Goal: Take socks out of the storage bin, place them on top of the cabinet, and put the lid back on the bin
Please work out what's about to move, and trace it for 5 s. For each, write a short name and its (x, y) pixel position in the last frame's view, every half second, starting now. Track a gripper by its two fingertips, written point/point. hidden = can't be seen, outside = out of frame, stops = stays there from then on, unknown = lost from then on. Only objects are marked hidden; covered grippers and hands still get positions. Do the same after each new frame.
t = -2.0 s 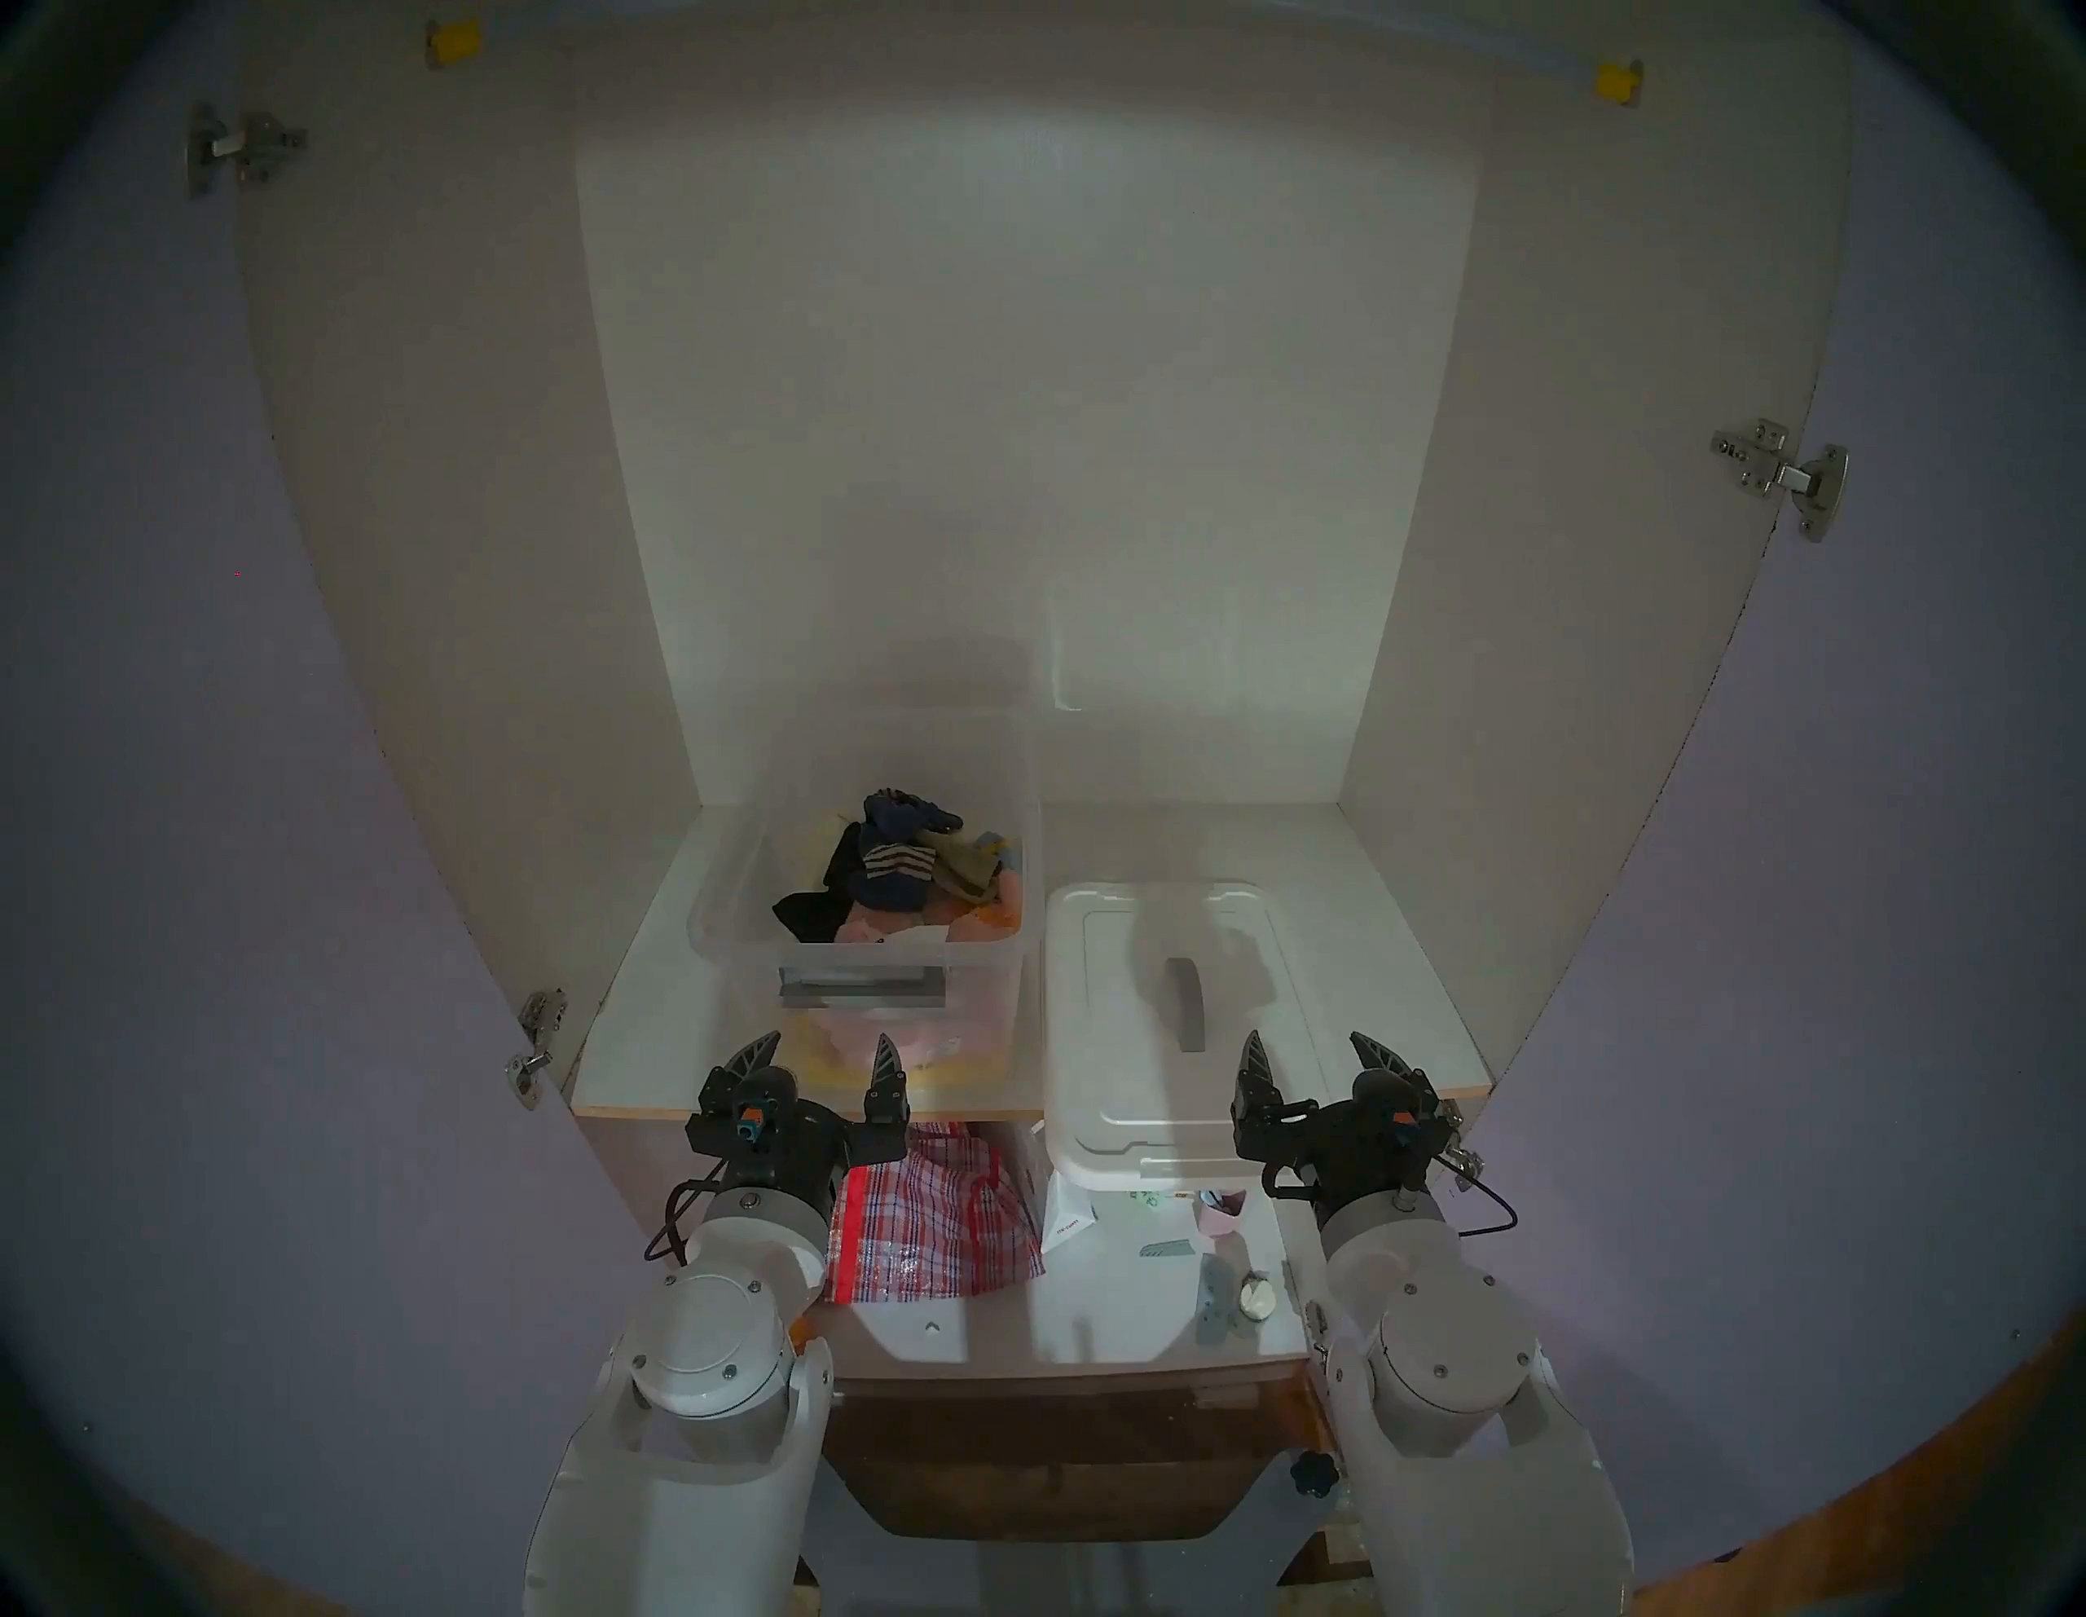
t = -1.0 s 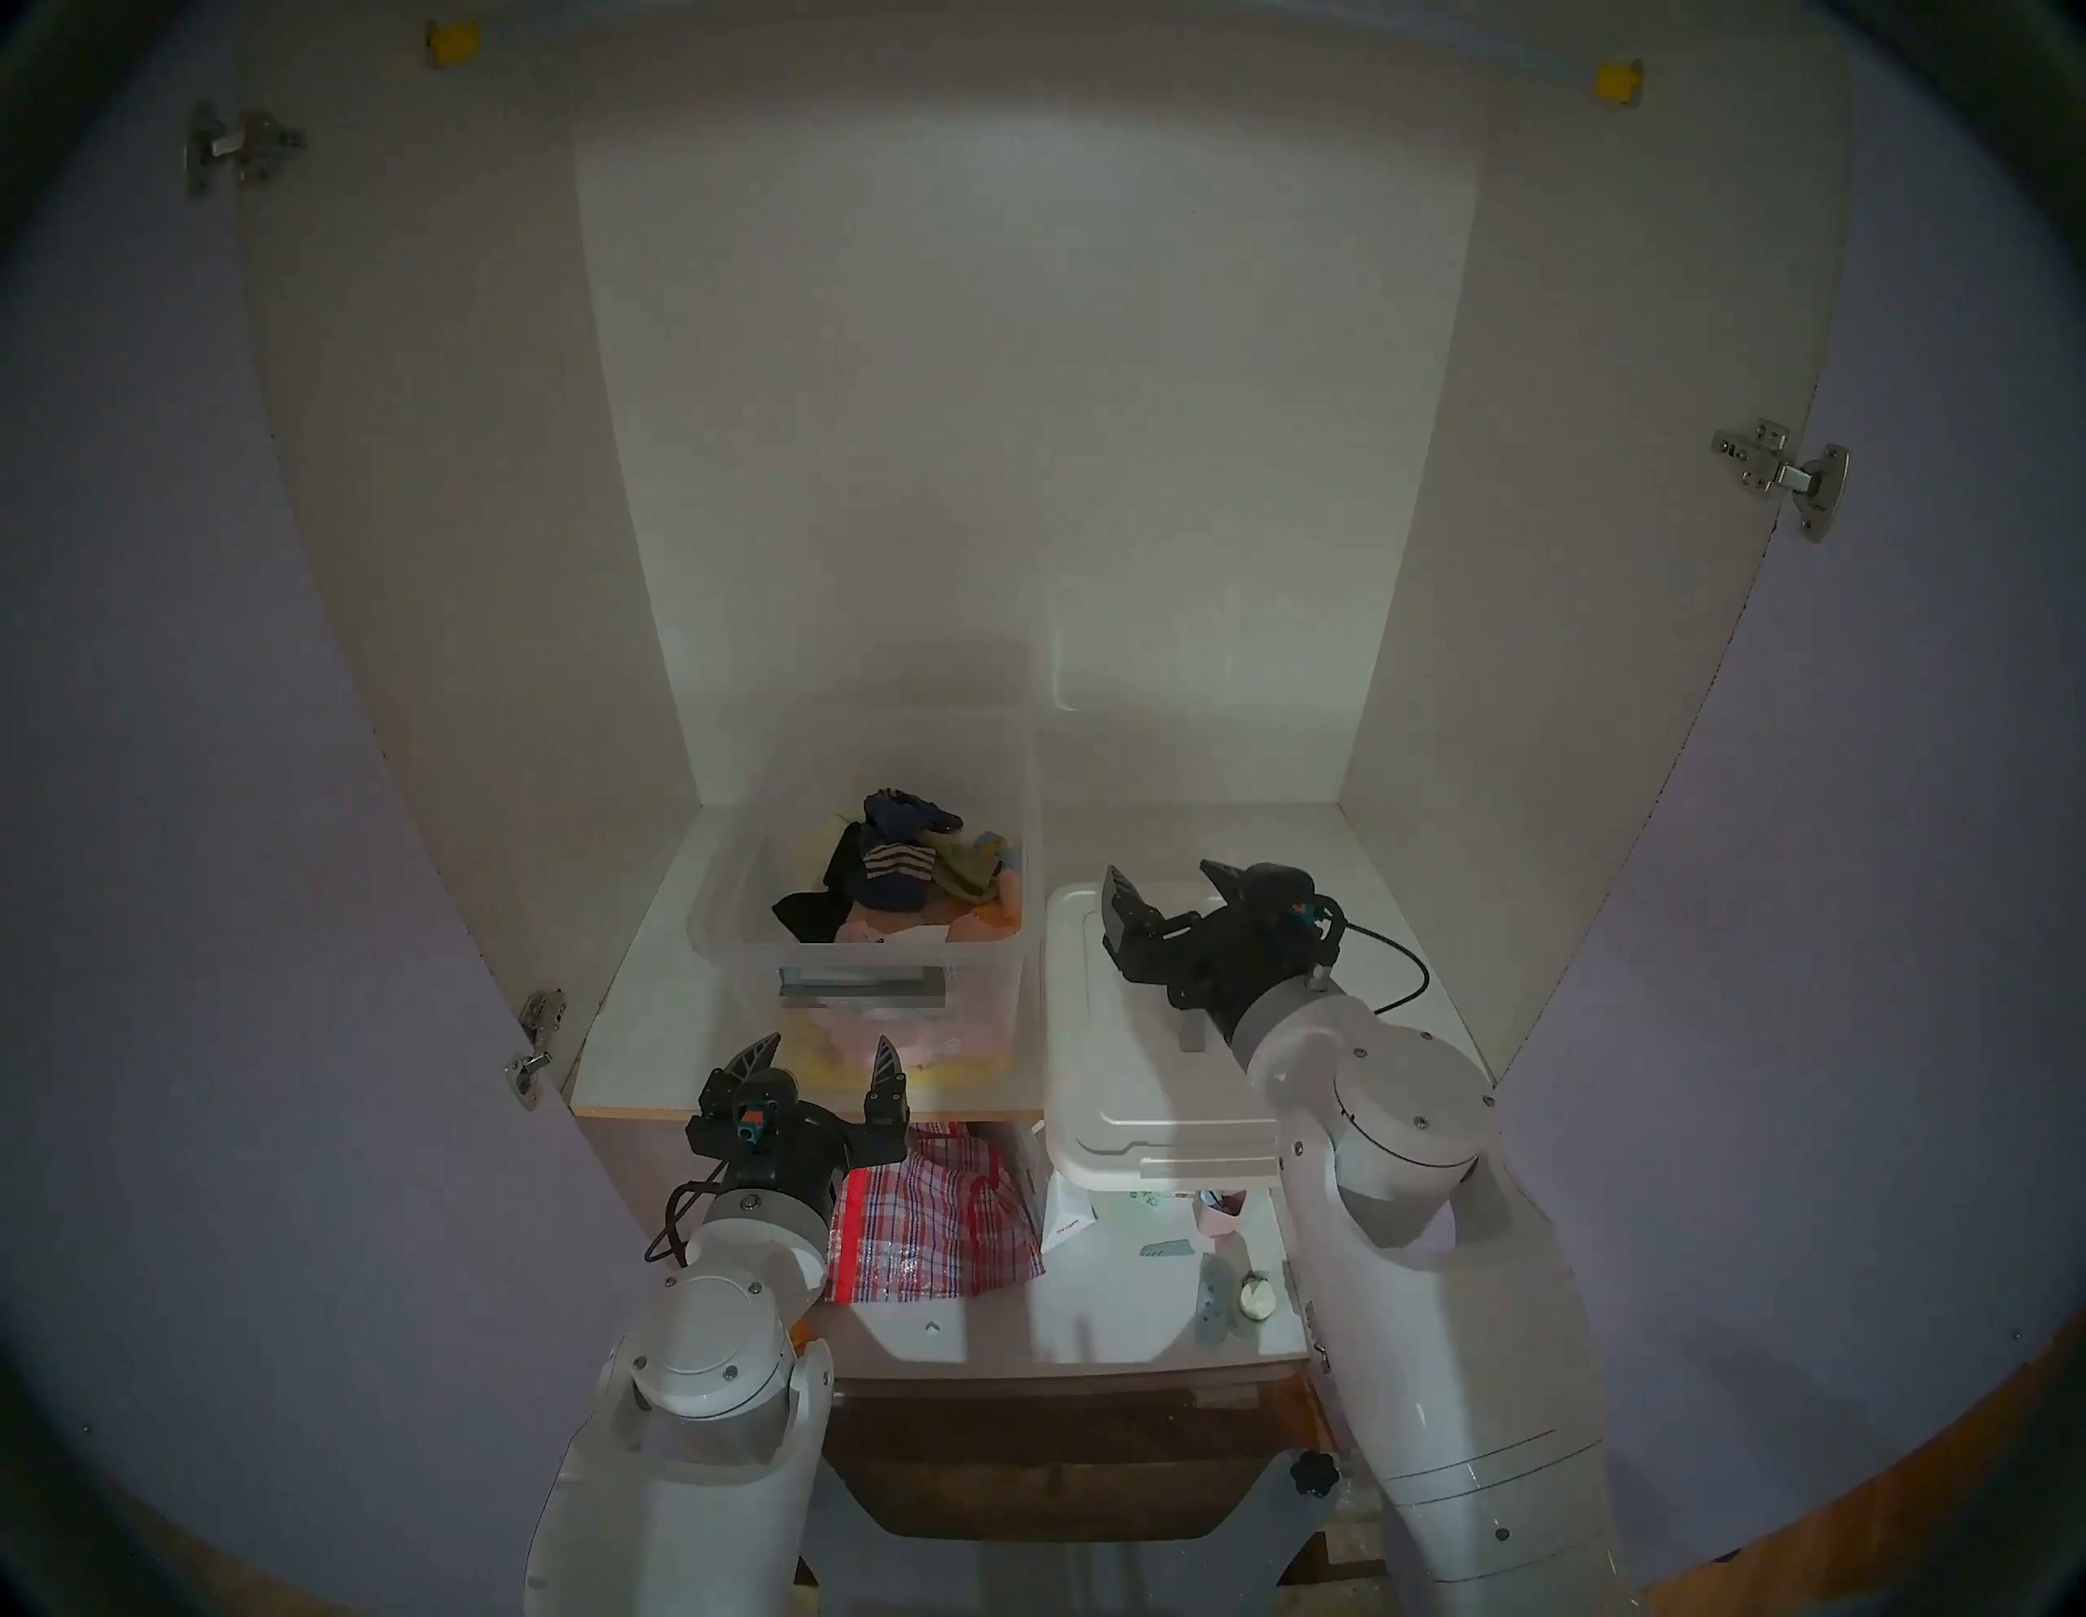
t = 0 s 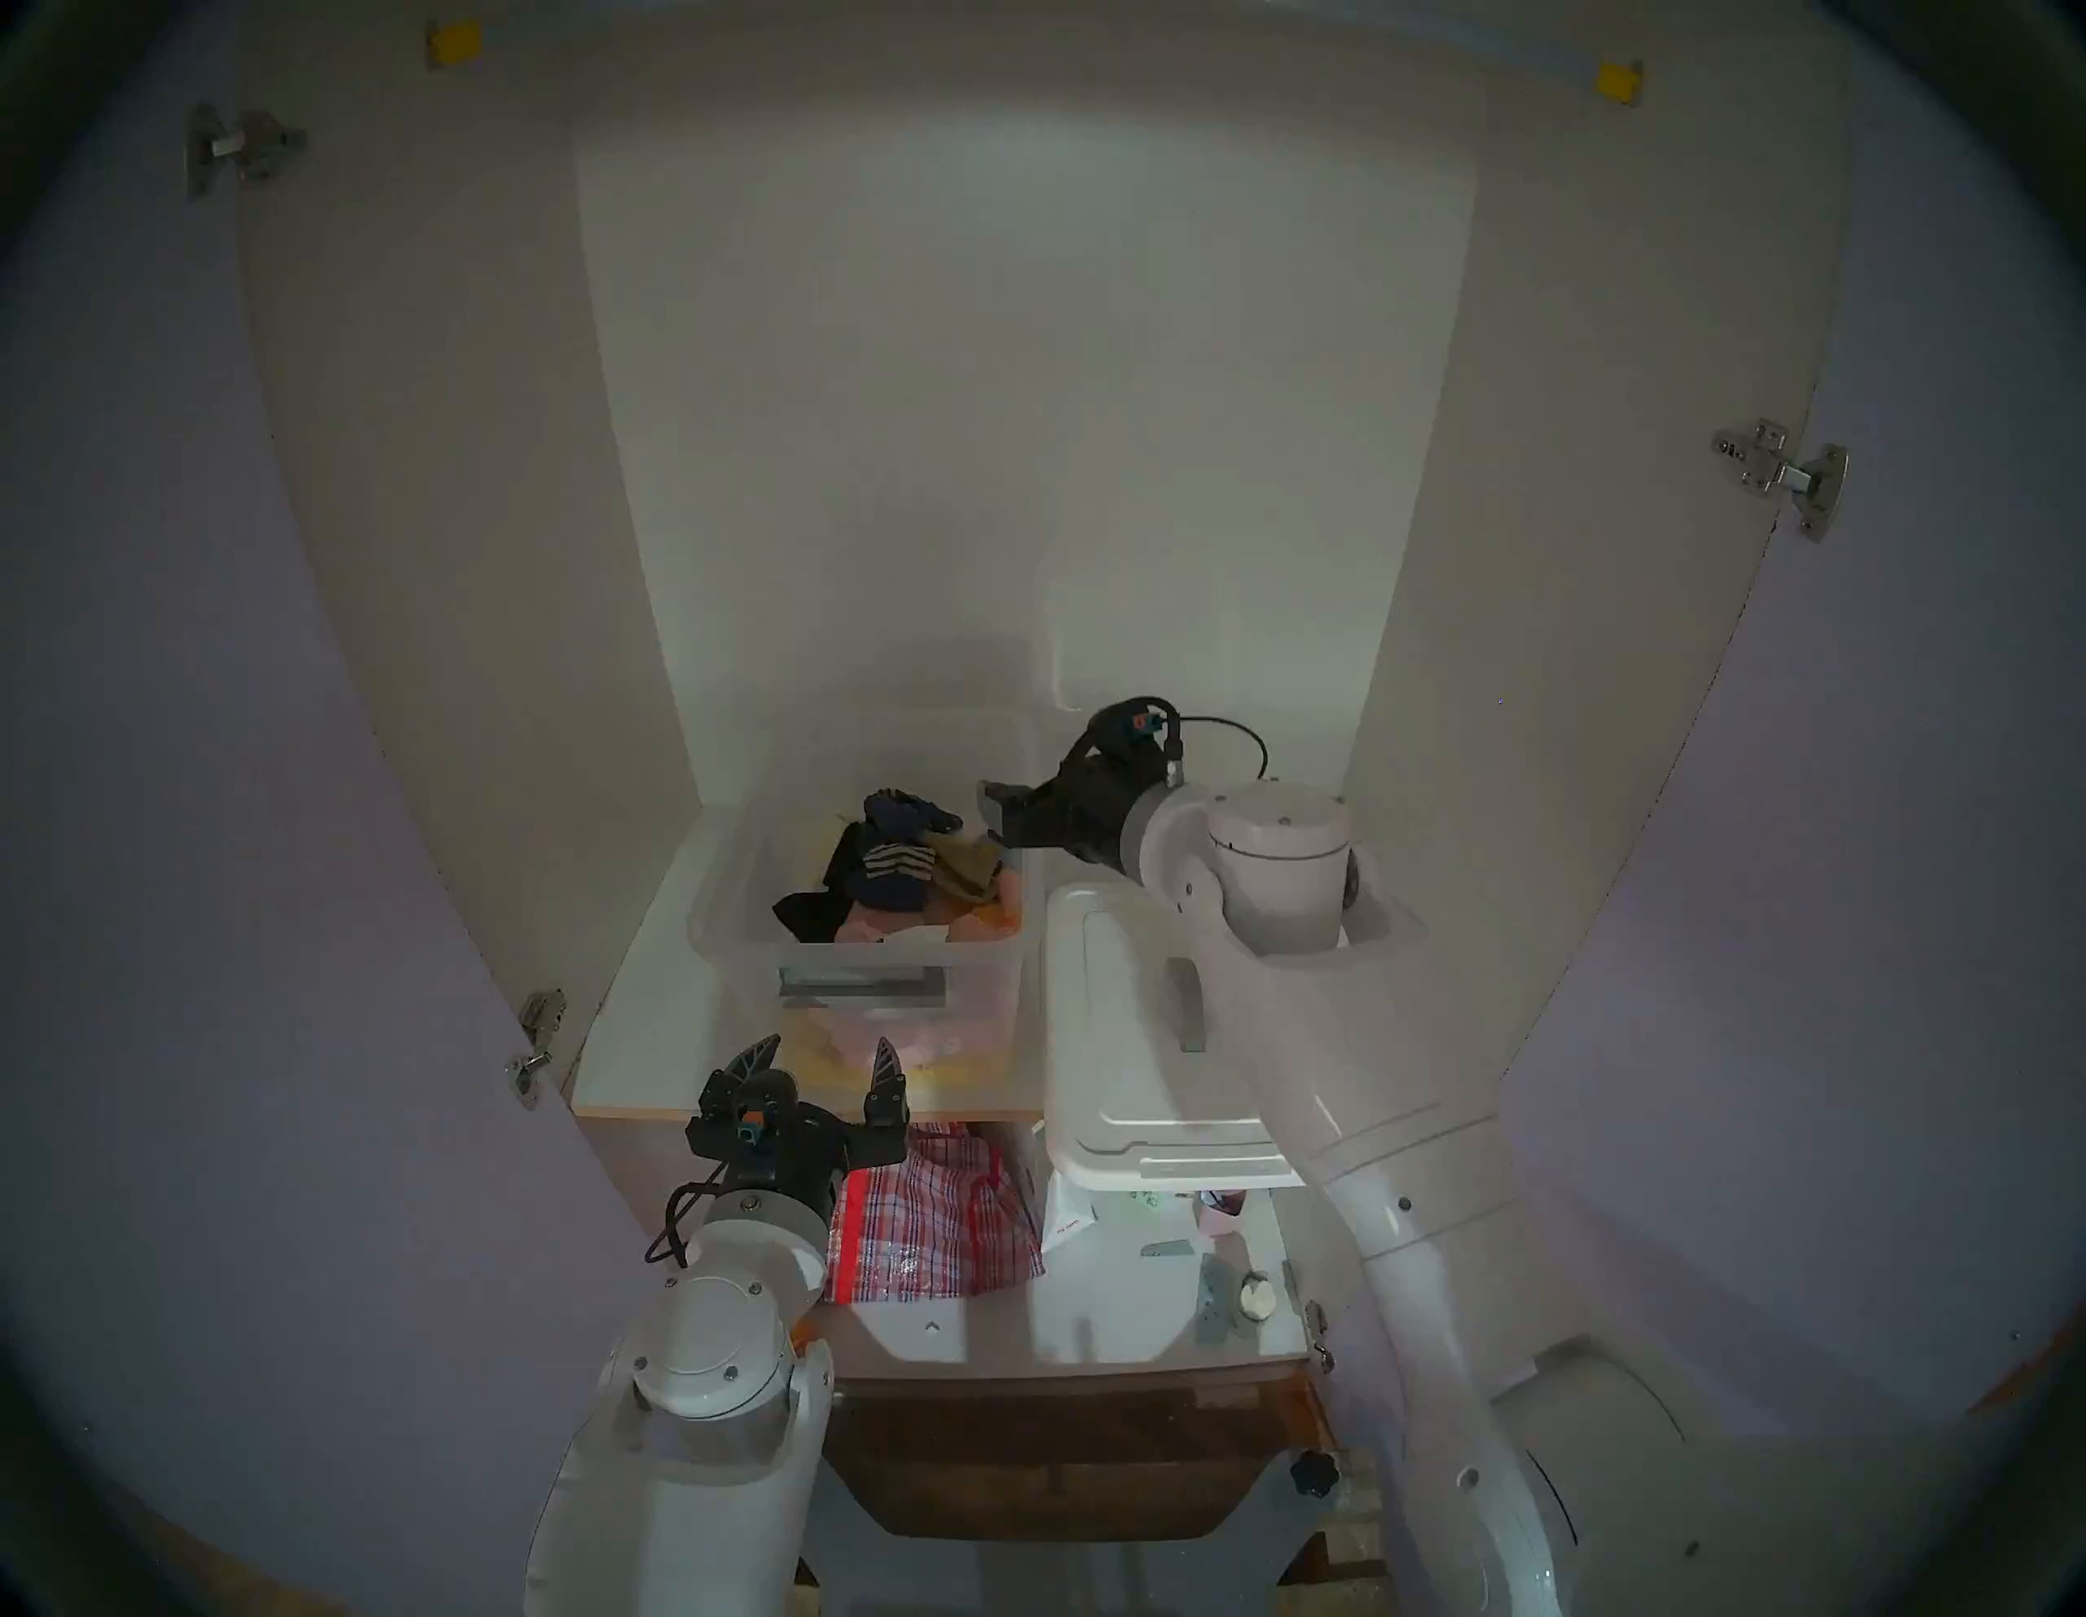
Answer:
robot's right gripper: (1056, 763)/(977, 784) (1041, 717)/(963, 742) (1040, 729)/(963, 754) (988, 749)/(911, 779) (968, 782)/(898, 804) (941, 802)/(873, 820) (917, 854)/(849, 883) (899, 875)/(832, 910) (920, 905)/(853, 937) (938, 915)/(872, 948) (942, 924)/(876, 957)

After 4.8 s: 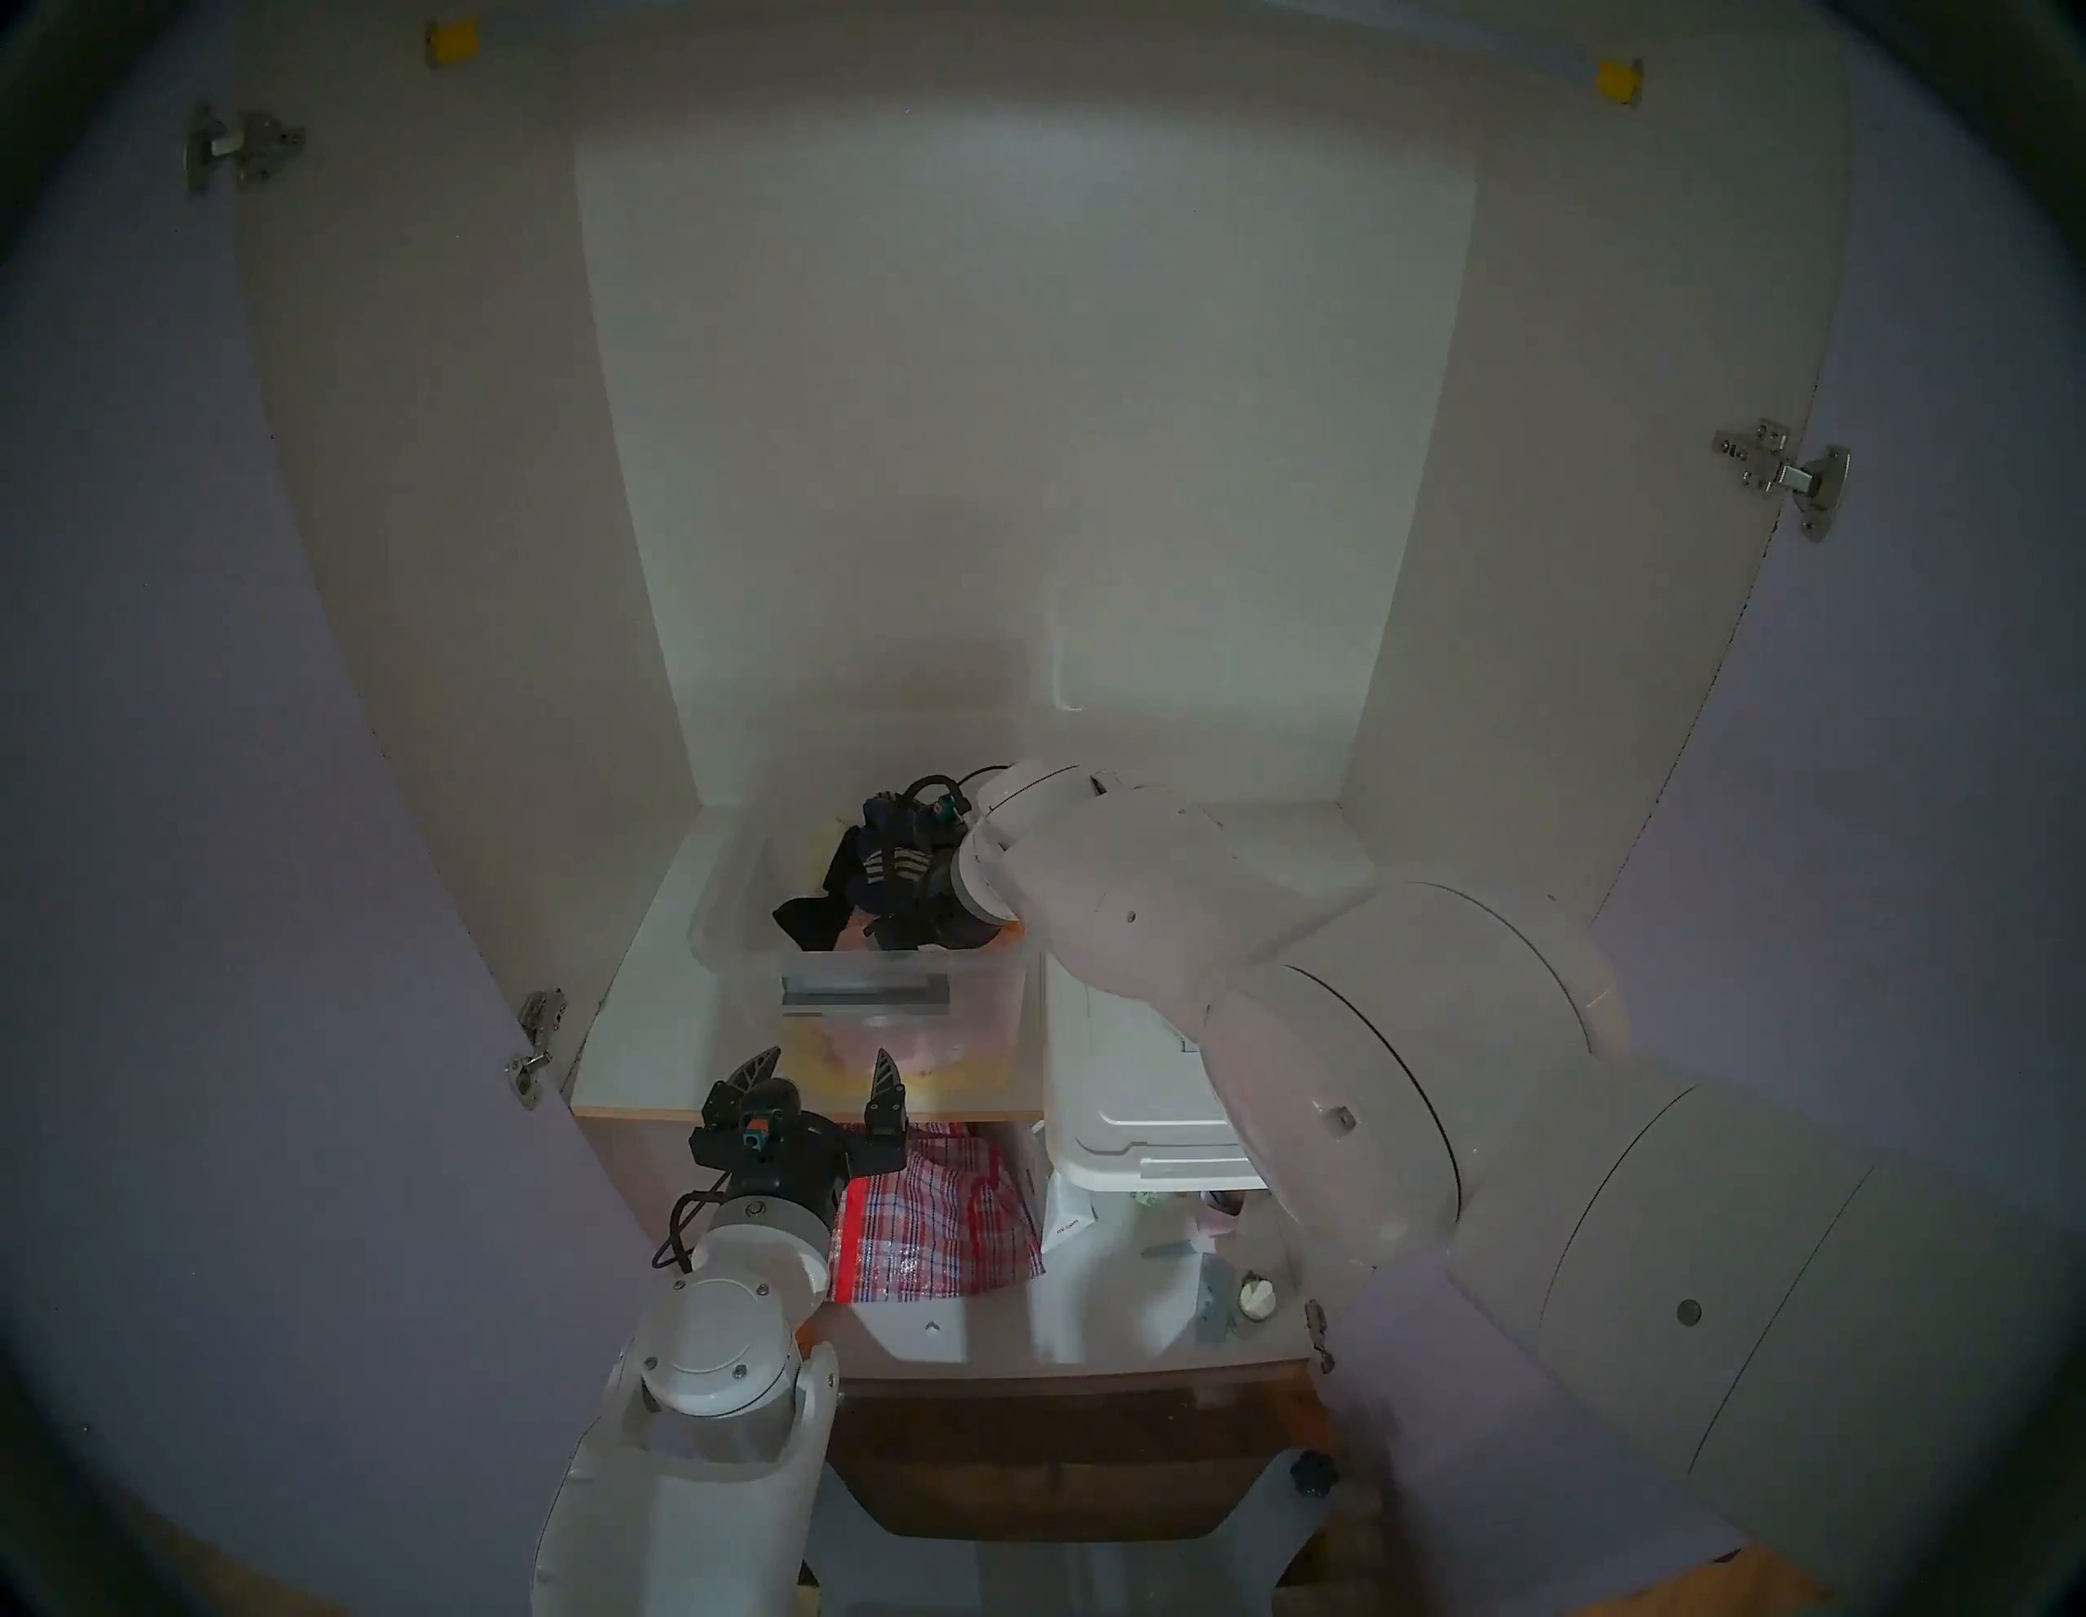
white patterned socks: hidden hidden (913, 958) (909, 991) (910, 993) (912, 996) (913, 994) (915, 978) (909, 935) (918, 799) (1073, 697)
clear plastic storage bin: (880, 900) (880, 903) (877, 916) (887, 949) stops
robot's right gripper: (943, 925)/(876, 958) (941, 928)/(875, 961) (907, 934)/(849, 970) (931, 978)/(887, 1027) (974, 914)/(926, 968) (920, 950)/(865, 999) (930, 983)/(878, 1039) (920, 1004)/(913, 1013) (897, 865)/(895, 867) (884, 697)/(882, 698) (1095, 584)/(1092, 584)

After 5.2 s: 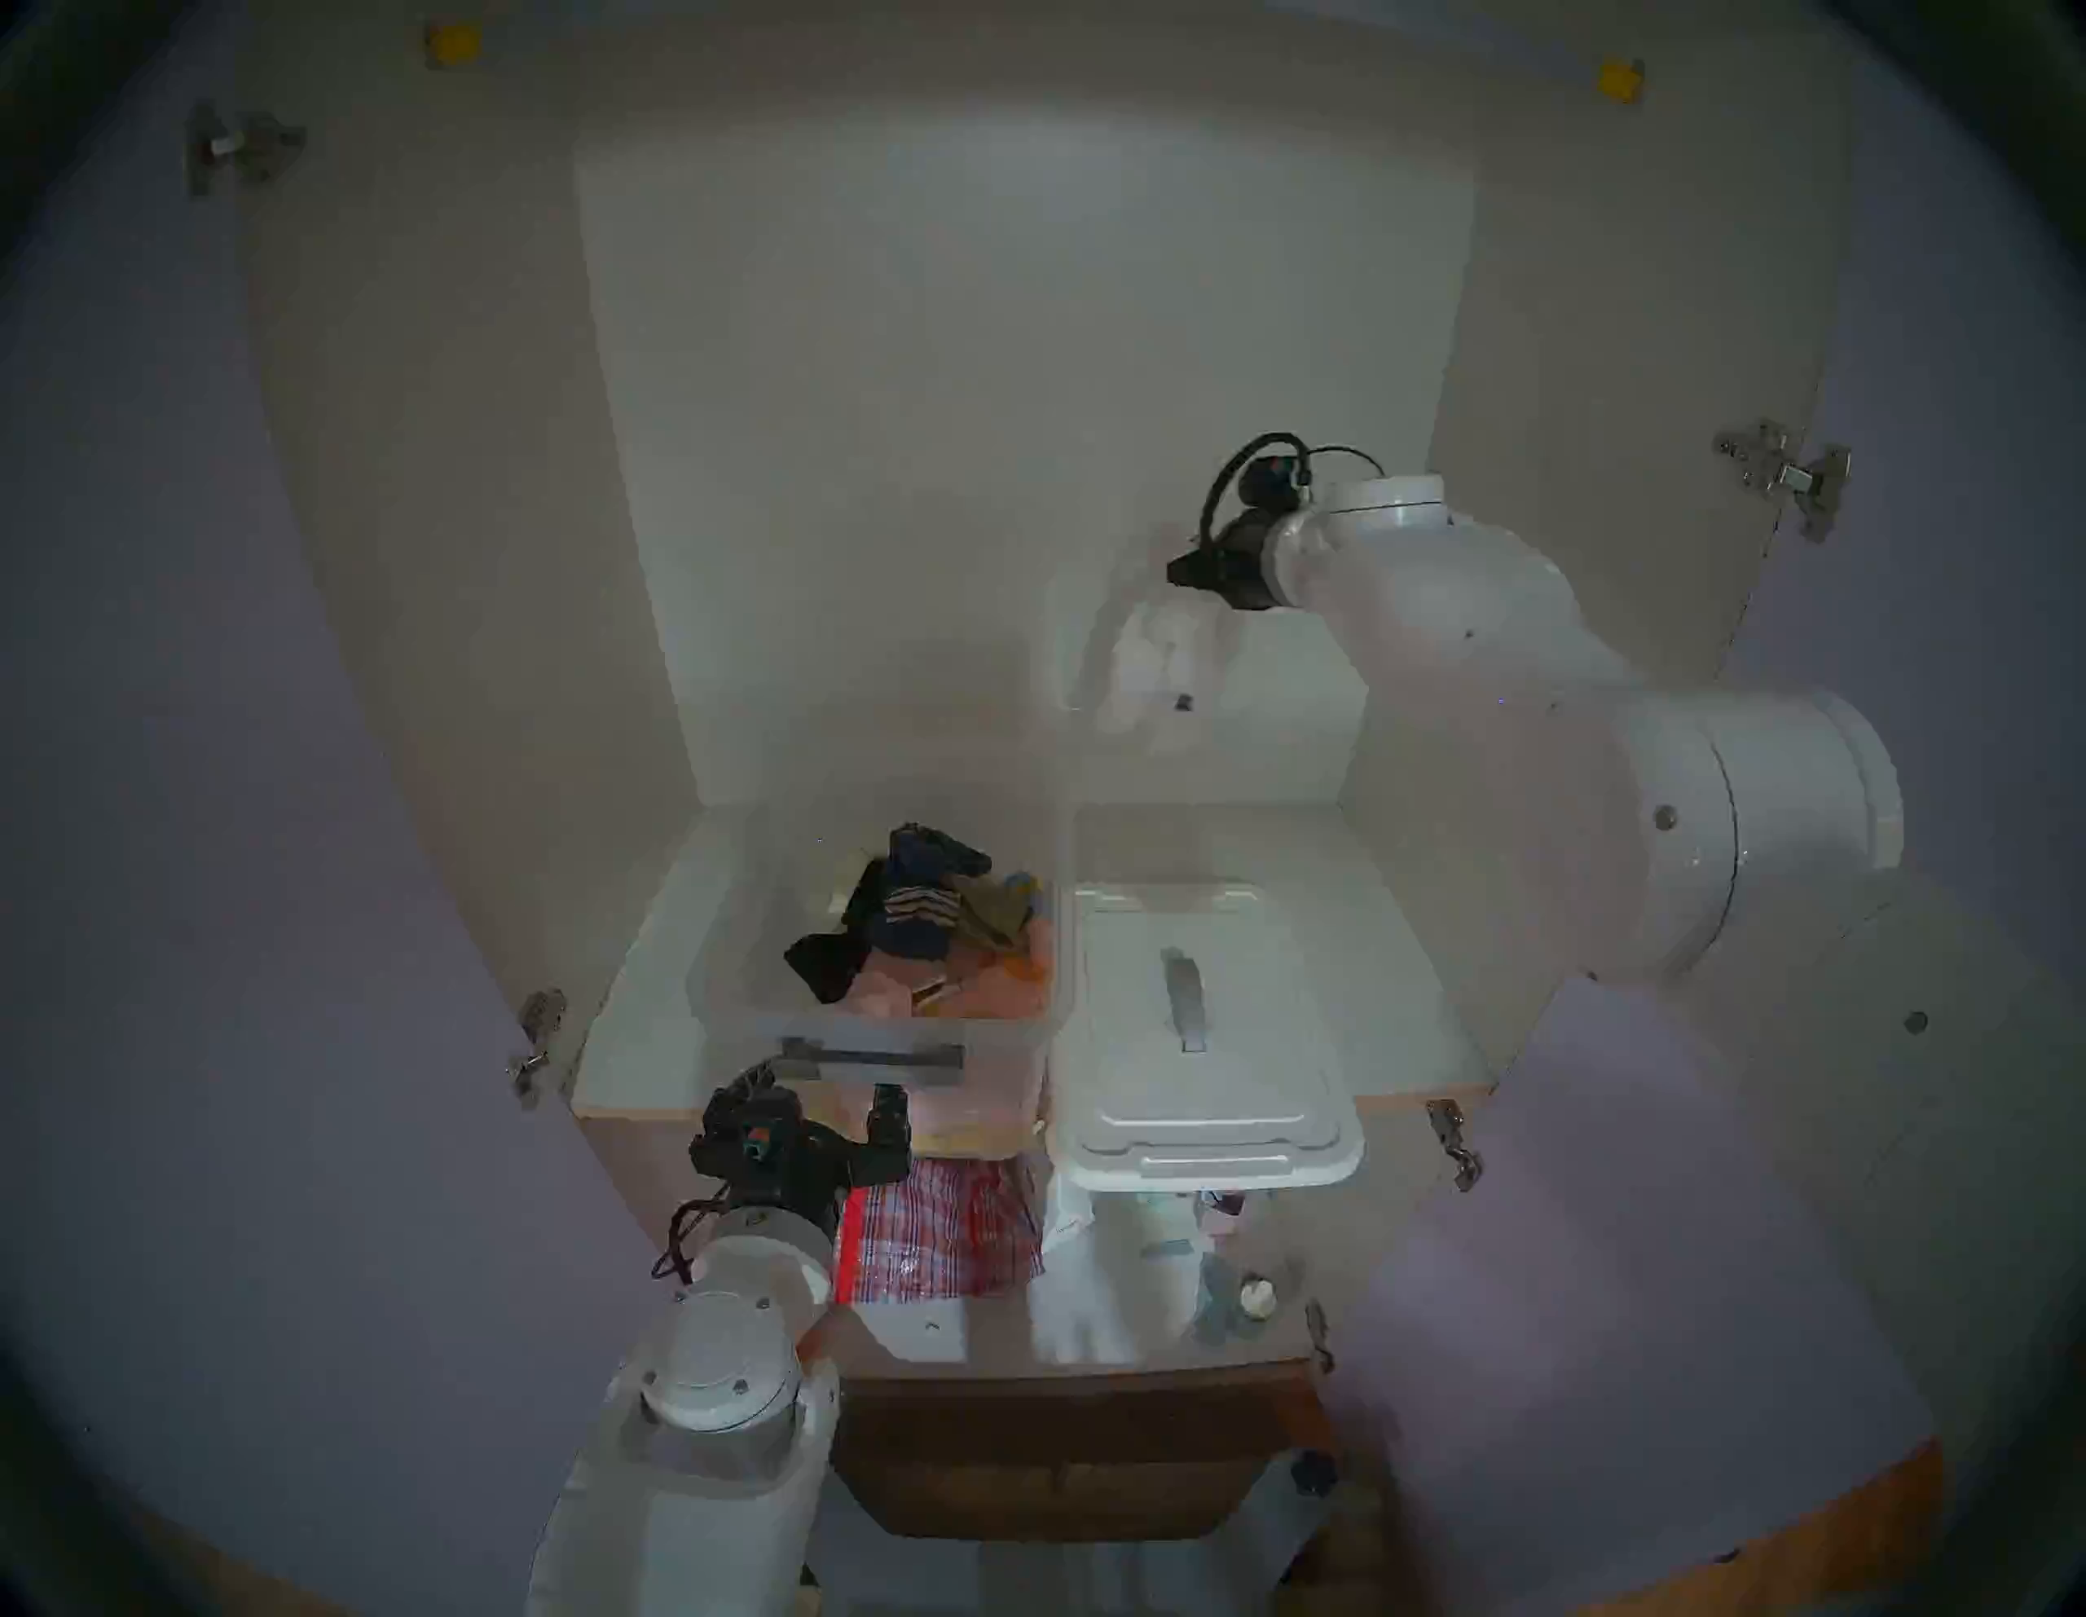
white patterned socks: (1167, 662) (1305, 707) (1398, 833) (1382, 890) (1392, 955) (1392, 955) hidden hidden hidden hidden hidden
robot's right gripper: (1185, 559)/(1183, 560) (1302, 582)/(1299, 581) (1427, 726)/(1424, 725) (1436, 803)/(1434, 802) (1437, 775)/(1368, 746) (1273, 824)/(1205, 811) (1223, 899)/(1152, 899) (1241, 962)/(1171, 967) (1239, 979)/(1172, 987) (1202, 987)/(1177, 990) (1203, 974)/(1190, 975)

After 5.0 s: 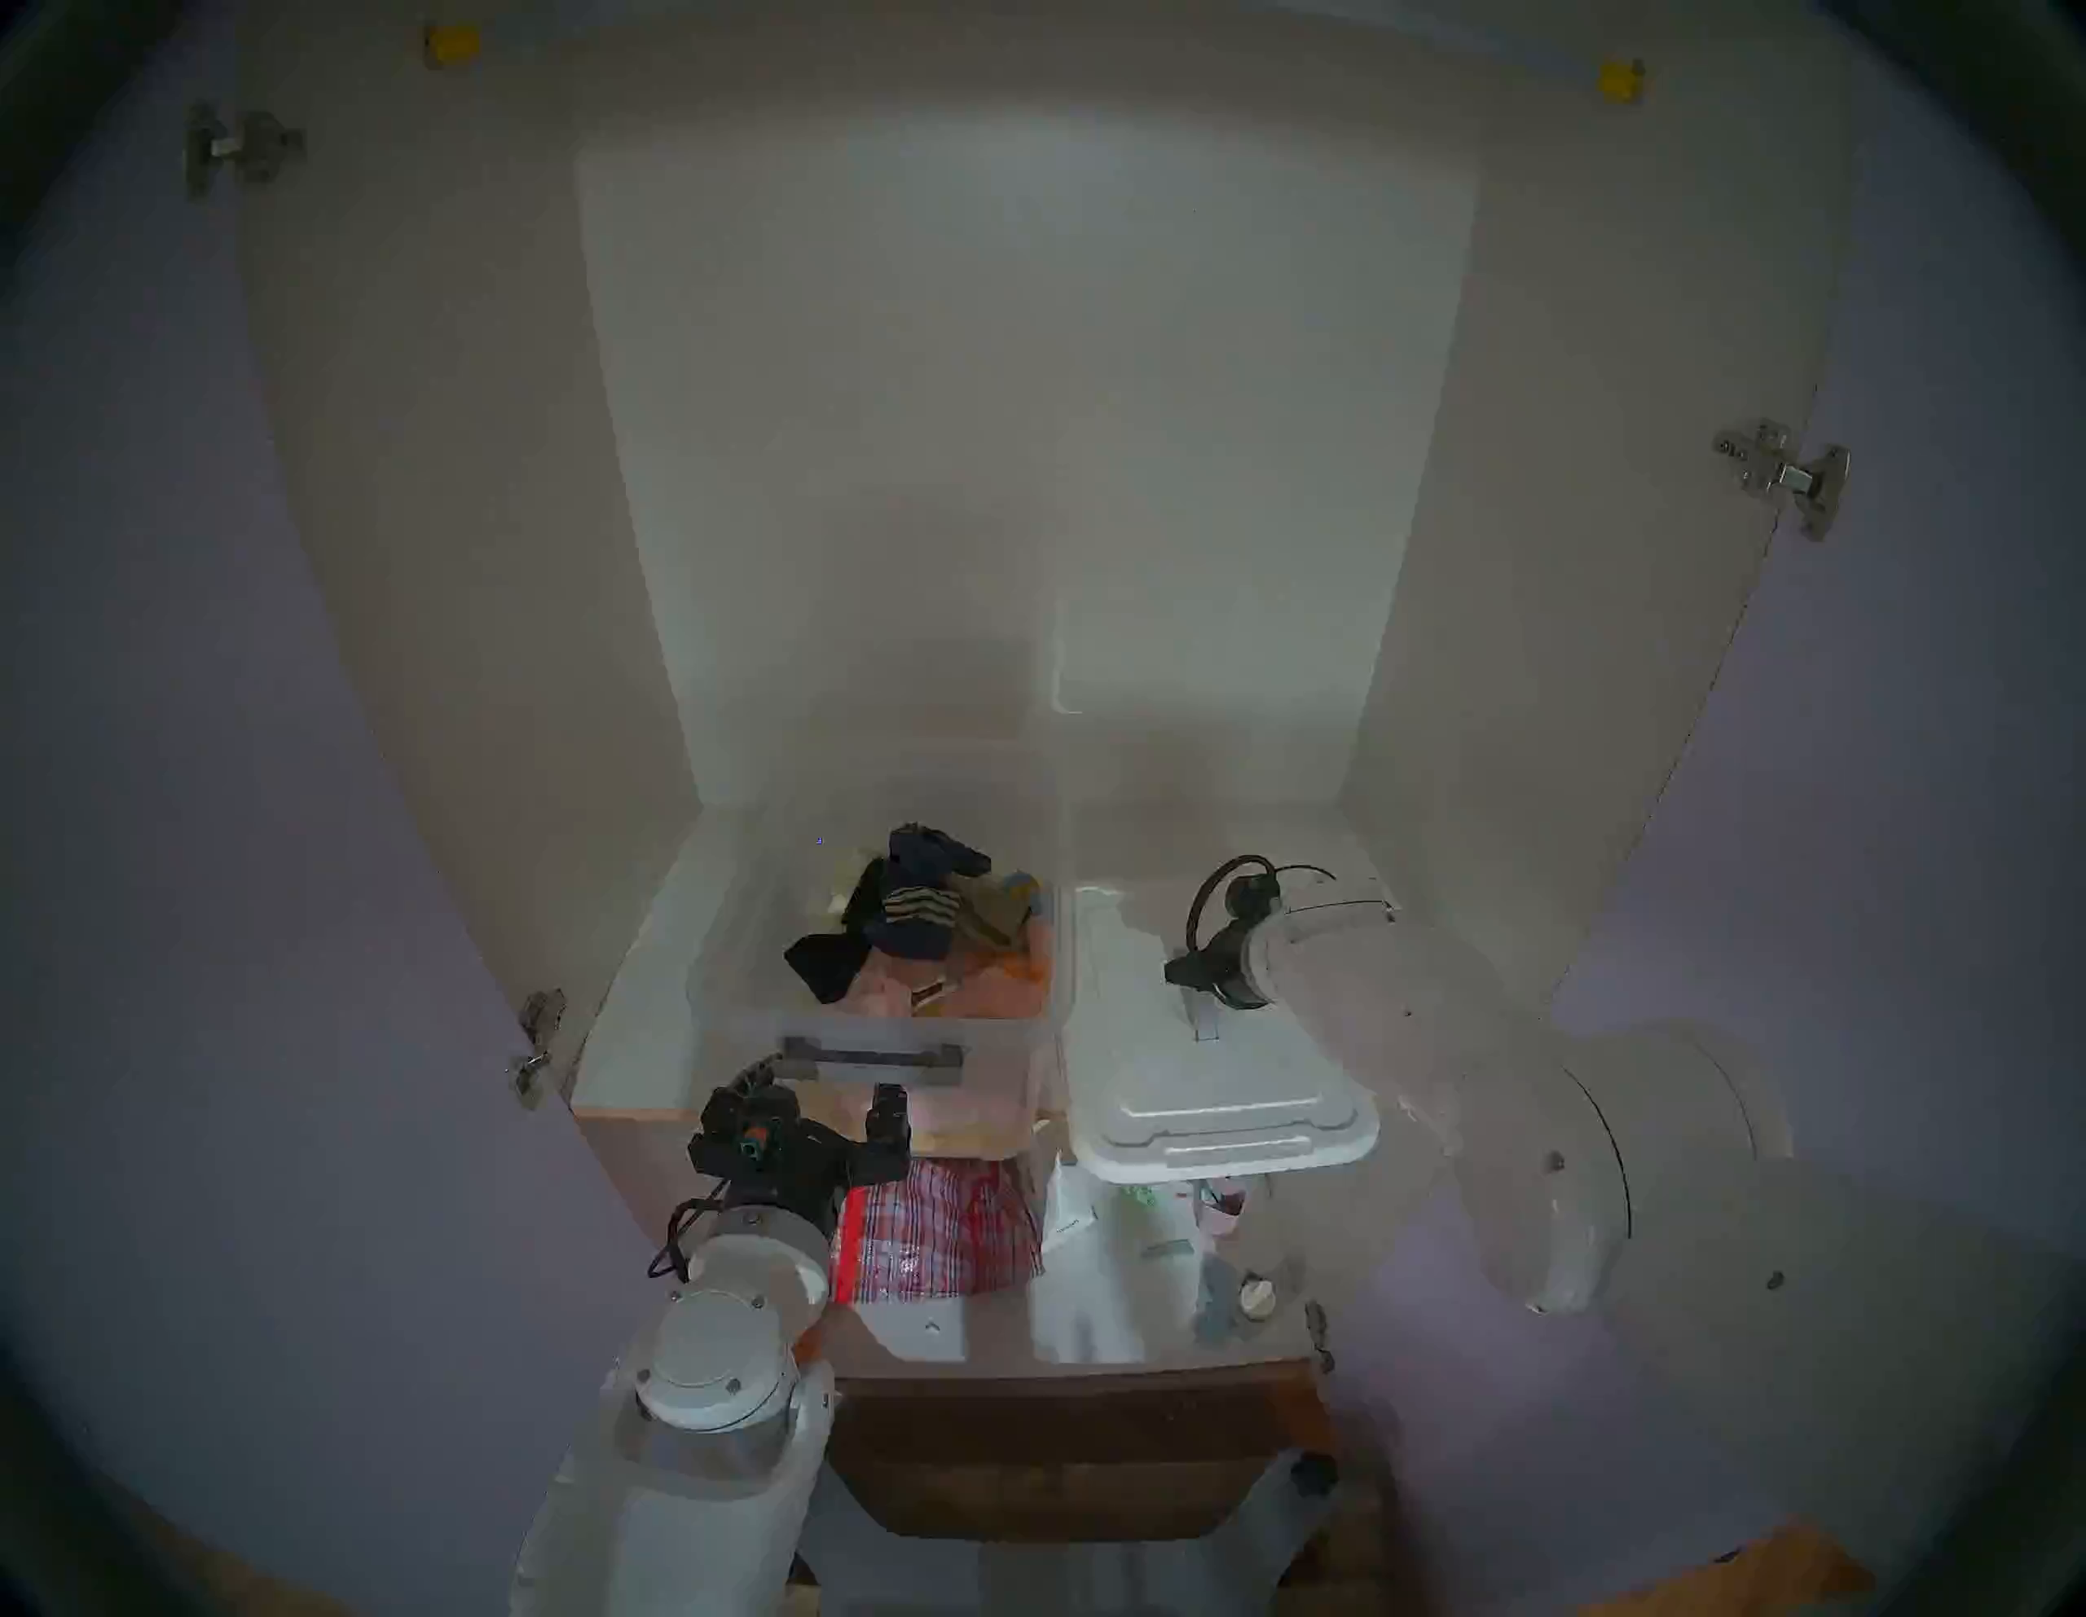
translucent lid with grey handle: (1209, 1024) (1226, 978) (1209, 994) (1209, 995) (1208, 998) (1200, 1002) (1205, 1007) (1226, 1015) stops
robot's right gripper: (1203, 974)/(1190, 975) (1230, 895)/(1227, 895) (1229, 860)/(1226, 860) (1239, 911)/(1174, 914) (1239, 969)/(1175, 971) (1226, 1011)/(1222, 1011) (1186, 1053)/(1183, 1053) (1177, 1115)/(1175, 1116) (1261, 993)/(1259, 994) (1299, 968)/(1232, 981) (1270, 975)/(1231, 967)

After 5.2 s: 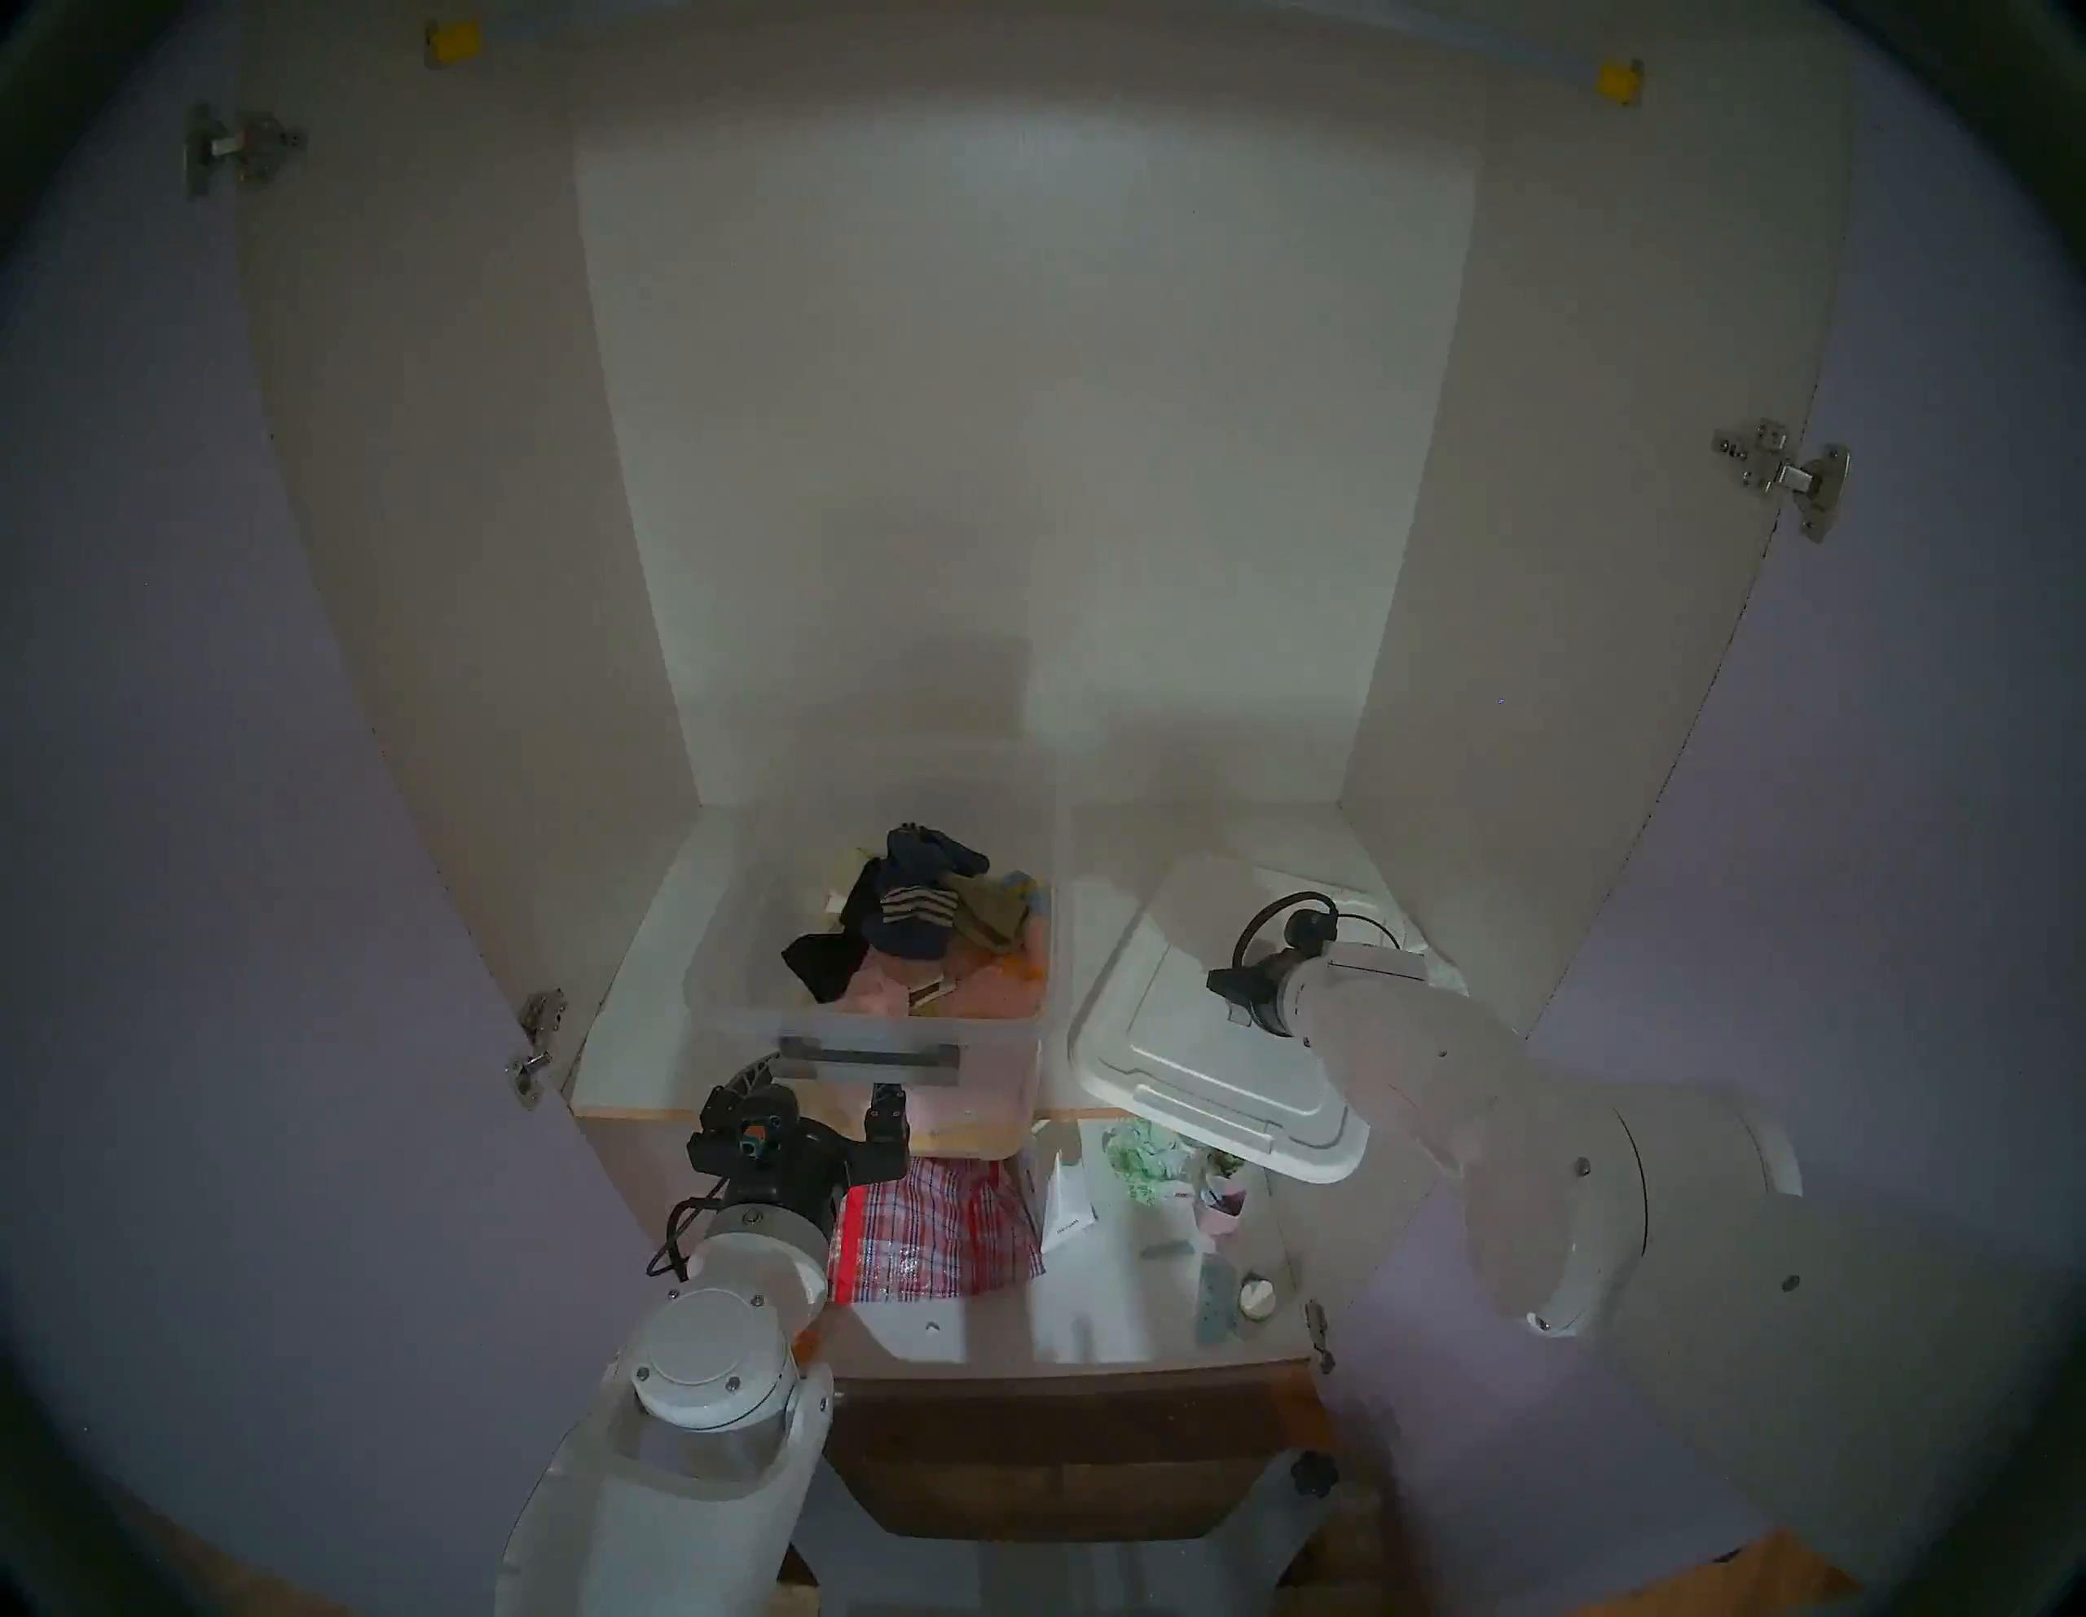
translucent lid with grey handle: (1242, 1017) (1246, 948) (1249, 879) (1256, 803) (1255, 715) (1192, 644) (1064, 665) (928, 734) (903, 803) (903, 873) (896, 884)
robot's right gripper: (1257, 987)/(1235, 983) (1241, 910)/(1230, 909) (1246, 823)/(1243, 822) (1236, 777)/(1234, 776) (1240, 688)/(1238, 688) (1216, 579)/(1214, 579) (1075, 600)/(1073, 599) (927, 665)/(925, 665) (893, 754)/(891, 755) (909, 825)/(907, 825) (904, 843)/(902, 844)

